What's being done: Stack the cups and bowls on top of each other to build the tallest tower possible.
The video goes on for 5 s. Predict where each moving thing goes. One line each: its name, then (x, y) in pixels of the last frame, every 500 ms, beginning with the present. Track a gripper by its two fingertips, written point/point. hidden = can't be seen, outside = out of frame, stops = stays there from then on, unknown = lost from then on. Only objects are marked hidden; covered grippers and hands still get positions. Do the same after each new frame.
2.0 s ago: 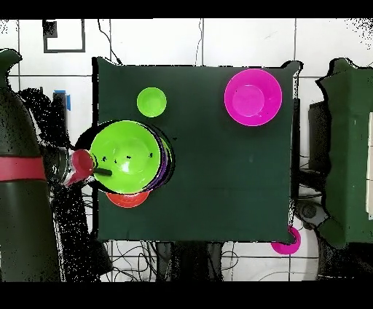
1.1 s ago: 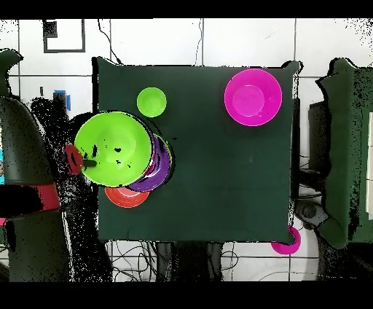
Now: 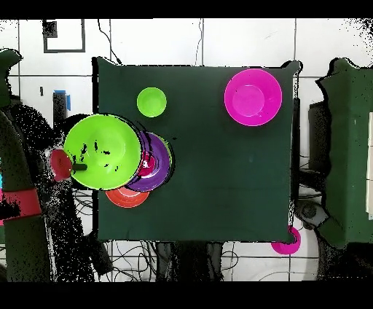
large green bowl: (103, 152) (103, 152) (102, 148) (102, 145) (105, 147) (107, 147) (109, 148) (110, 146) stops
gripper: (81, 167)/(81, 167) (81, 167)/(81, 167) (80, 164)/(80, 164) (81, 160)/(81, 160) (85, 161)/(85, 161) (87, 162)/(87, 162) (89, 163)/(89, 163) (90, 161)/(90, 161) (90, 157)/(90, 157) stops

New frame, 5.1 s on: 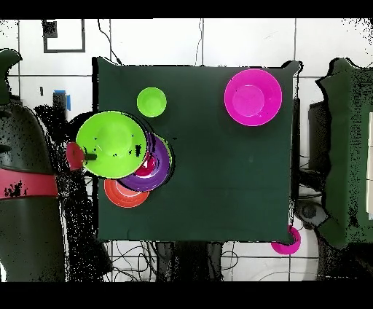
large green bowl: (112, 145) (114, 142) (118, 142) (121, 143) (121, 144) (120, 147) (118, 151) (119, 151) stops
gripper: (91, 156)/(91, 156) (93, 154)/(93, 154) (100, 153)/(100, 153) (103, 155)/(103, 155) (103, 156)/(103, 156) (102, 157)/(102, 157) (100, 164)/(100, 164) (104, 165)/(104, 165) (105, 164)/(105, 164) stops

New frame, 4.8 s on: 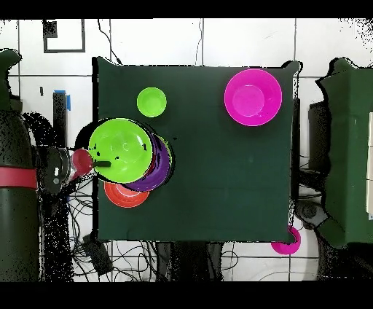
large green bowl: (121, 151) (122, 151) (121, 147) (122, 148) (128, 153) (130, 154) (132, 151) (132, 152) (130, 151) (133, 153) (143, 160)
gripper: (107, 164)/(107, 164) (109, 164)/(109, 164) (109, 160)/(109, 160) (109, 161)/(109, 161) (114, 167)/(114, 167) (116, 167)/(116, 167) (117, 164)/(117, 164) (118, 165)/(118, 165) (114, 163)/(114, 163) (117, 165)/(117, 165) (127, 172)/(127, 172)

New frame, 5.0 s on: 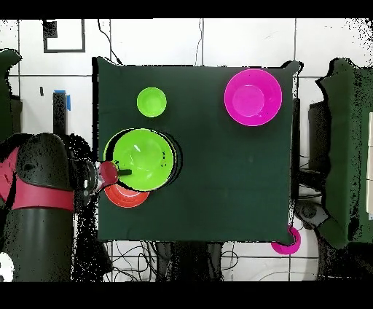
large green bowl: (143, 160) (149, 160) (151, 159) (149, 159) (147, 160) (145, 160) (143, 157) stops
gripper: (127, 172)/(127, 172) (134, 172)/(134, 172) (136, 171)/(136, 171) (134, 171)/(134, 171) (133, 172)/(133, 172) (130, 172)/(130, 172) (128, 170)/(128, 170) stops

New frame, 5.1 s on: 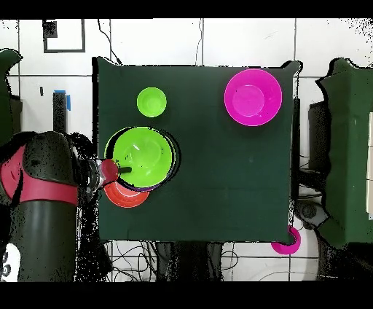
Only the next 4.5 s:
large green bowl: (142, 157) (138, 144) (128, 145) (124, 145) (124, 145) (130, 153) (174, 203) (218, 248) (264, 249) (307, 255)
red cup: hidden hidden (147, 154) (147, 154) (147, 154) (155, 163) (192, 203) (235, 264) (261, 272) hidden
purple bowl: (140, 161) (140, 161) (140, 161) (140, 161) (140, 161) (145, 166) (176, 194) (188, 195) stops
medium green bowl: hidden (149, 157) (149, 157) (149, 157) (149, 157) (149, 158) (151, 160) (165, 146) (178, 131) (181, 134)
yellow cup: hidden hidden hidden hidden hidden hidden (151, 157) (170, 145) (190, 102) (199, 66)
blue cup: hidden hidden hidden hidden hidden hidden (169, 185) (170, 174) (163, 166) (162, 163)
gripper: (126, 170)/(128, 170) (123, 172)/(132, 168) (122, 172)/(132, 168) (122, 172)/(132, 168) (122, 172)/(132, 168) (115, 175)/(126, 171) (107, 171)/(119, 168) (104, 169)/(116, 167) (98, 163)/(111, 160) (93, 117)/(108, 116)

